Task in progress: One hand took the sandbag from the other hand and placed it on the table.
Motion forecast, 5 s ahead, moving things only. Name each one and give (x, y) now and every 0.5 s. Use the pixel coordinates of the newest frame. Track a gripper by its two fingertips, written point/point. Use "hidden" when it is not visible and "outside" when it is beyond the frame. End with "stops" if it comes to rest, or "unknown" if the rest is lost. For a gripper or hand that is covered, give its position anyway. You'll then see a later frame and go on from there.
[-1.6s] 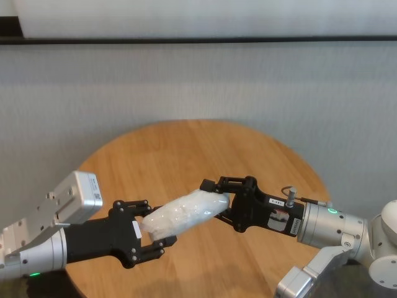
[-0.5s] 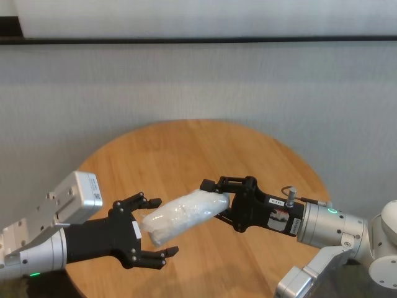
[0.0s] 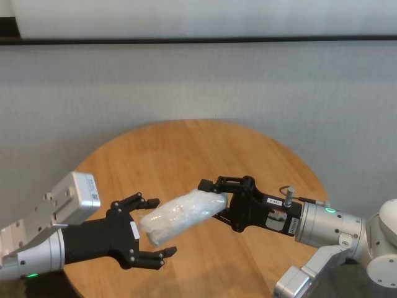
white plastic-wrapped sandbag: (183, 216) (183, 216) (183, 216) (183, 216) (183, 216) (183, 216) (192, 185) (218, 143) (246, 135) (270, 138) (285, 150)
left gripper: (159, 201)/(176, 249) (159, 202)/(175, 251) (159, 202)/(175, 253) (148, 202)/(164, 253) (103, 194)/(131, 237) (75, 194)/(111, 230) (71, 193)/(109, 228) (72, 192)/(110, 227) stops
right gripper: (200, 186)/(207, 212) (200, 186)/(207, 212) (200, 186)/(207, 212) (200, 186)/(207, 212) (200, 185)/(207, 212) (200, 186)/(207, 212) (211, 159)/(215, 186) (238, 127)/(240, 153) (265, 121)/(266, 146) (288, 125)/(289, 149) (302, 137)/(302, 160)

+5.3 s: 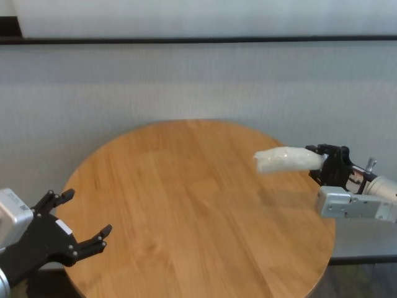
white plastic-wrapped sandbag: (289, 160) (292, 168) (295, 175) (294, 180) (292, 185) (291, 187) (291, 189) stops
right gripper: (306, 148)/(306, 169) (308, 156)/(309, 178) (311, 163)/(312, 185) (309, 168)/(310, 190) (307, 173)/(309, 195) (306, 175)/(308, 197) (306, 177)/(308, 199) (306, 180)/(308, 201) (306, 179)/(308, 201) (306, 178)/(308, 202) (307, 176)/(307, 205)

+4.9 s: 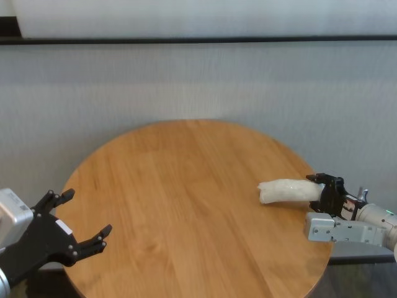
white plastic-wrapped sandbag: (291, 191) (291, 193) (291, 194) (291, 194) (290, 194) (289, 193) (288, 192) (286, 189) (284, 186) stops
right gripper: (306, 177)/(307, 204) (308, 172)/(306, 209) (310, 166)/(307, 210) (309, 167)/(307, 210) (309, 167)/(306, 210) (311, 164)/(309, 206) (313, 161)/(312, 201) (319, 151)/(316, 188) (321, 144)/(315, 180) (322, 139)/(314, 175) (324, 139)/(315, 175)

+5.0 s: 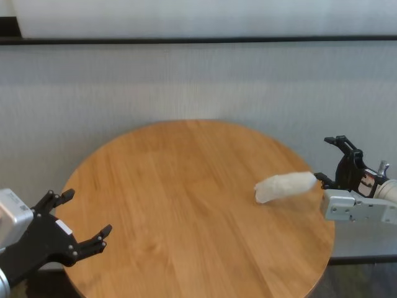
white plastic-wrapped sandbag: (285, 186) (288, 193) (291, 199) (292, 202) stops
left gripper: (73, 191)/(111, 227) (73, 191)/(111, 227) (73, 191)/(111, 227) (73, 191)/(111, 227) (73, 191)/(111, 227) (74, 190)/(111, 226) (74, 189)/(112, 223) (78, 185)/(118, 215) (91, 182)/(130, 209) (107, 176)/(144, 202) (112, 176)/(149, 201)
right gripper: (324, 139)/(315, 174) (316, 137)/(301, 173) (308, 135)/(288, 172) (292, 142)/(269, 178) (270, 156)/(244, 192) (258, 158)/(231, 192) (254, 153)/(226, 188) stops

